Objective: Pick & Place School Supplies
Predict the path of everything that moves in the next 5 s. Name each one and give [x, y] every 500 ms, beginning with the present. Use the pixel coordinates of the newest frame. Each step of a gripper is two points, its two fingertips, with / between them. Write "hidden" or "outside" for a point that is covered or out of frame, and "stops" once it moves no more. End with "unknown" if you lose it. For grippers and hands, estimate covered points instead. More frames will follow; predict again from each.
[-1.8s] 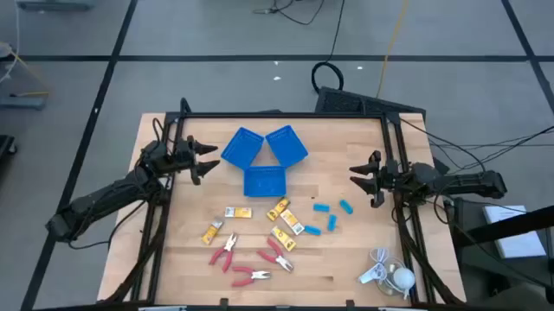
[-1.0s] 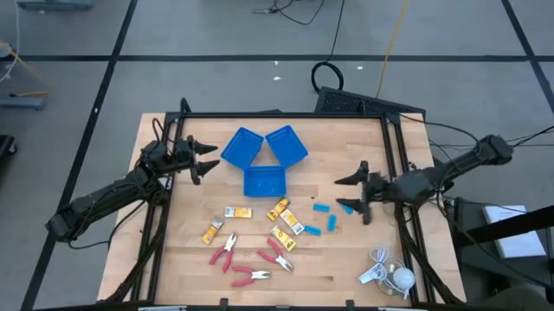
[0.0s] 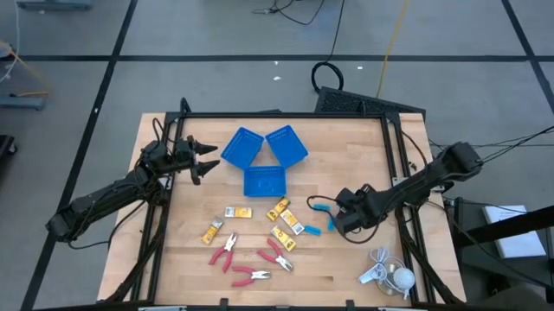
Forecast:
small blue eraser: [346, 206] hidden hidden hidden hidden hidden hidden hidden hidden [319, 197] [313, 186]
robot's right gripper: [342, 209]/[351, 198] [348, 211]/[355, 203] [348, 210]/[354, 204] [349, 210]/[354, 204] [349, 210]/[355, 204] [349, 209]/[354, 204] [350, 208]/[353, 205] [348, 207]/[351, 204] [336, 206]/[339, 202] [324, 198]/[327, 195] [302, 187]/[304, 183]

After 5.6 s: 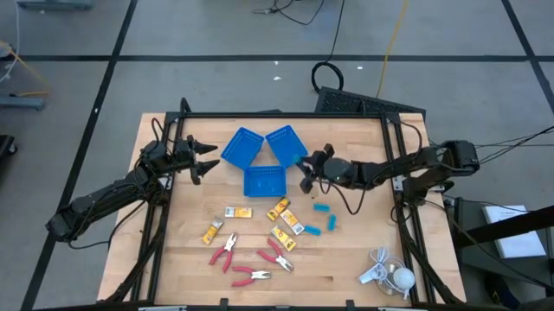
small blue eraser: [300, 162] [297, 149] [292, 144] [286, 146] [279, 147] stops
small blue eraser: [332, 223] [332, 223] [332, 223] [332, 223] [332, 223] [332, 223] [332, 223] [332, 223] [330, 223] [323, 222] [316, 222]
robot's right gripper: [295, 161]/[298, 157] [293, 145]/[296, 142] [287, 141]/[290, 138] [284, 144]/[287, 141] [283, 145]/[287, 141] [283, 146]/[288, 140] [301, 182]/[303, 173] [325, 218]/[327, 209] [336, 227]/[336, 218] [324, 224]/[323, 216] [316, 222]/[316, 214]

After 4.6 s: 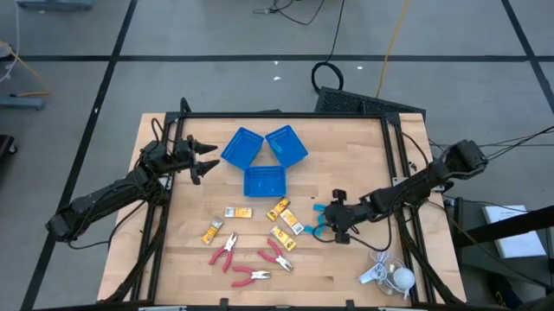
small blue eraser: [321, 207] [321, 207] [321, 206] [321, 204] [321, 204] [322, 206] [322, 205] [320, 205] [315, 203] [304, 197] [298, 174]
robot's right gripper: [322, 223]/[321, 214] [316, 222]/[316, 214] [318, 217]/[318, 208] [316, 211]/[316, 203] [322, 205]/[323, 197] [324, 208]/[325, 200] [324, 207]/[324, 202] [323, 206]/[323, 203] [318, 207]/[318, 205] [303, 203]/[303, 201] [296, 173]/[297, 171]

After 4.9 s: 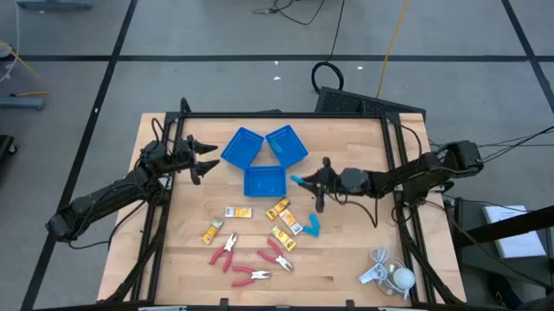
small blue eraser: [298, 180] [297, 152] [295, 136] [292, 138] [289, 140] [288, 147] [287, 151] stops
robot's right gripper: [297, 181]/[297, 179] [295, 146]/[296, 144] [292, 137]/[293, 136] [289, 142]/[291, 141] [289, 143]/[290, 141] [288, 143]/[290, 141] [282, 144]/[286, 140] [293, 190]/[295, 182] [310, 220]/[316, 210] [308, 230]/[314, 220] [313, 226]/[317, 220]

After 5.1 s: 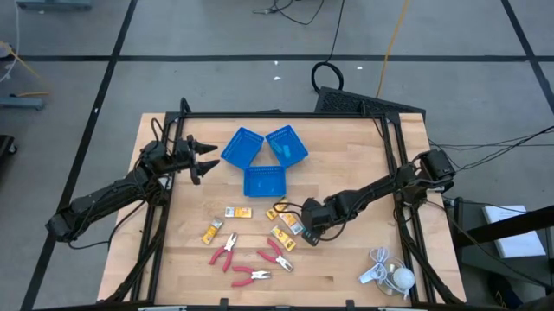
small blue eraser: hidden hidden hidden hidden [311, 200] [307, 194] [301, 180] [294, 164] [292, 154] [290, 145] [289, 145]
robot's right gripper: [313, 226]/[316, 221] [313, 224]/[315, 220] [313, 217]/[315, 212] [314, 210]/[316, 206] [308, 200]/[310, 196] [301, 194]/[303, 191] [297, 184]/[300, 180] [289, 164]/[291, 161] [287, 146]/[290, 143] stops

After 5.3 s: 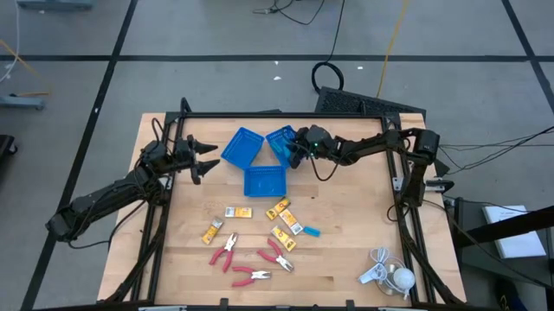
small blue eraser: [312, 232] [312, 232] [312, 232] [312, 232] [312, 232] [312, 232] [312, 231] [312, 231] [307, 223] [299, 202] [293, 162]
robot's right gripper: [284, 143]/[288, 139] [277, 145]/[282, 139] [270, 191]/[269, 184] [303, 220]/[303, 212] [311, 234]/[312, 225] [311, 238]/[312, 224] [312, 237]/[313, 225] [313, 234]/[314, 227] [313, 233]/[313, 228] [297, 204]/[298, 199] [294, 158]/[296, 155]

